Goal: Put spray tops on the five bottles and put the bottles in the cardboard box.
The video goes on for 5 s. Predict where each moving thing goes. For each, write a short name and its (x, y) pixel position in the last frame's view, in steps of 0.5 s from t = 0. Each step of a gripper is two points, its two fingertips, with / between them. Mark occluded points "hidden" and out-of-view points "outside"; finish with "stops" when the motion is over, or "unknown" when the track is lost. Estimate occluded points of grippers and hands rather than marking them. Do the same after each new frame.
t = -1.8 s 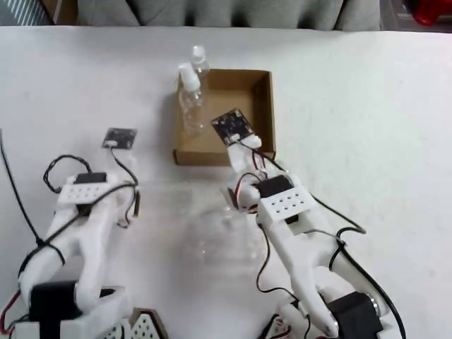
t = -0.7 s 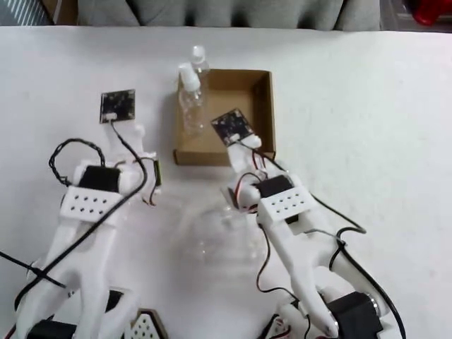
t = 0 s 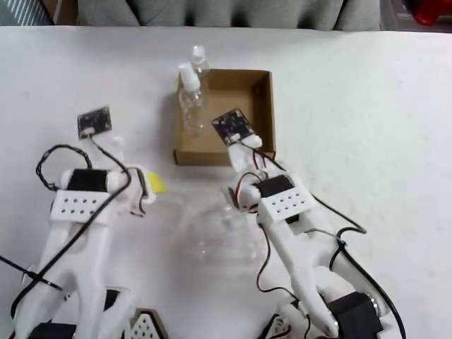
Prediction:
clear plastic bottle: (150, 203) (152, 202) (151, 203) (144, 207) (137, 210) (127, 209) (124, 208) (123, 208) (121, 210) (119, 210) (117, 210)
left gripper: (113, 194)/(167, 190) (117, 206)/(168, 201) (127, 213)/(167, 191) (127, 204)/(164, 194) (127, 196)/(161, 198) (117, 191)/(153, 196) (110, 192)/(168, 196) (109, 191)/(167, 199) (108, 193)/(154, 200) (108, 193)/(145, 199) (106, 193)/(141, 199)
right gripper: (244, 196)/(253, 192) (244, 197)/(253, 193) (244, 198)/(253, 194) (244, 198)/(253, 194) (244, 198)/(253, 194) (244, 198)/(253, 194) (244, 198)/(253, 194) (244, 198)/(253, 194) (246, 197)/(255, 193) (260, 197)/(269, 194) (292, 198)/(302, 196)

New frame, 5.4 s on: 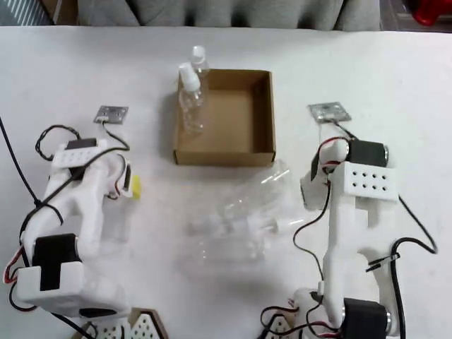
right gripper: (318, 198)/(328, 197) (309, 207)/(318, 206) (300, 215)/(309, 215) (295, 222)/(304, 224) (297, 224)/(306, 225) (283, 223)/(293, 224) (272, 229)/(282, 229) (284, 229)/(293, 226) (294, 226)/(301, 217) (301, 227)/(307, 210) (331, 222)/(337, 200)

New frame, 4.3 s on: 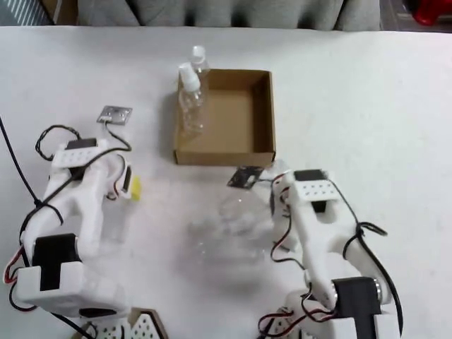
white spray top: (242, 222) (242, 221) (242, 220) (242, 220) (242, 220) (242, 220) (244, 219) (253, 213) (254, 210) (254, 210) hidden
white spray top: (209, 222) (209, 221) (209, 220) (209, 220) (209, 220) (209, 220) (209, 217) (207, 204) (206, 208) stops
right gripper: (289, 229)/(295, 213) (319, 224)/(325, 204) (349, 219)/(355, 195) (318, 219)/(323, 190) (284, 226)/(284, 197) (271, 228)/(269, 199) (271, 226)/(270, 199) (281, 220)/(281, 195) (277, 210)/(278, 184) (253, 212)/(254, 185) (247, 217)/(249, 193)

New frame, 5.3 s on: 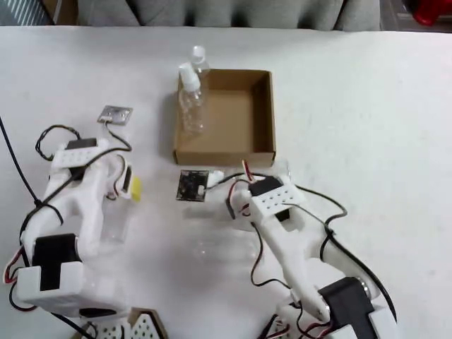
clear plastic bottle: (116, 210) (116, 210) (116, 210) (116, 210) (116, 210) (112, 199) (102, 160) (120, 124) (152, 129) (181, 154) (186, 162)
white spray top: hidden hidden hidden hidden hidden hidden (326, 58) (331, 30) (320, 54) (228, 68) (185, 54)
white spray top: (205, 211) (218, 213) stops
left gripper: (105, 193)/(138, 199) (105, 193)/(138, 199) (105, 193)/(138, 199) (105, 193)/(138, 199) (105, 193)/(138, 199) (101, 182)/(134, 188) (86, 145)/(123, 148) (99, 104)/(141, 101) (131, 111)/(173, 115) (164, 137)/(205, 156) (173, 145)/(213, 168)
right gripper: (244, 220)/(245, 198) (246, 215)/(247, 206) (266, 200)/(268, 189) (332, 189)/(339, 179) (386, 196)/(396, 195) (369, 162)/(381, 162) (320, 83)/(342, 81) (320, 11)/(345, 16) (312, 32)/(338, 40) (208, 47)/(244, 40) (160, 39)/(195, 28)

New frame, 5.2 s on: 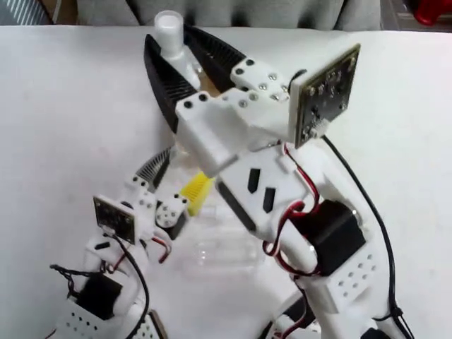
white spray top: (174, 47) (166, 47) (165, 47) (165, 46) (167, 59) (177, 89) (191, 121) (193, 132) (189, 131) (189, 134) (188, 137)
right gripper: (148, 34)/(182, 24) (141, 34)/(172, 25) (140, 34)/(172, 25) (141, 33)/(171, 23) (144, 47)/(173, 39) (157, 80)/(183, 72) (172, 111)/(200, 102) (175, 120)/(203, 111) (170, 119)/(196, 109) (171, 124)/(197, 115) (177, 127)/(210, 113)

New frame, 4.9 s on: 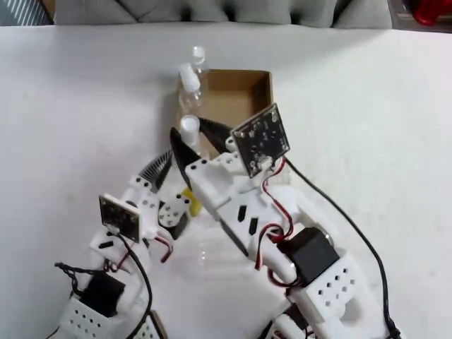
clear plastic bottle: (189, 166) (189, 166) (189, 166) (190, 167) (188, 164) (185, 161) (180, 153) (177, 136) (180, 137) (192, 153) (196, 156)
white spray top: (190, 137) (181, 136) (182, 136) (183, 136) (178, 133) (174, 130) (167, 124) (156, 96) (158, 95) (175, 112) (165, 129)
left gripper: (174, 148)/(213, 172) (174, 148)/(213, 170) (175, 148)/(214, 170) (175, 148)/(214, 169) (169, 146)/(212, 160) (162, 144)/(210, 151) (158, 137)/(202, 145) (155, 117)/(195, 117) (156, 122)/(196, 117) (168, 137)/(210, 140) (162, 142)/(208, 143)
right gripper: (173, 127)/(198, 117) (194, 129)/(258, 97) (189, 89)/(201, 83) (186, 91)/(194, 88) (214, 116)/(222, 112) (242, 142)/(249, 136) (253, 197)/(261, 193) (239, 194)/(250, 191) (181, 201)/(188, 196) (169, 198)/(176, 194) (188, 193)/(196, 187)

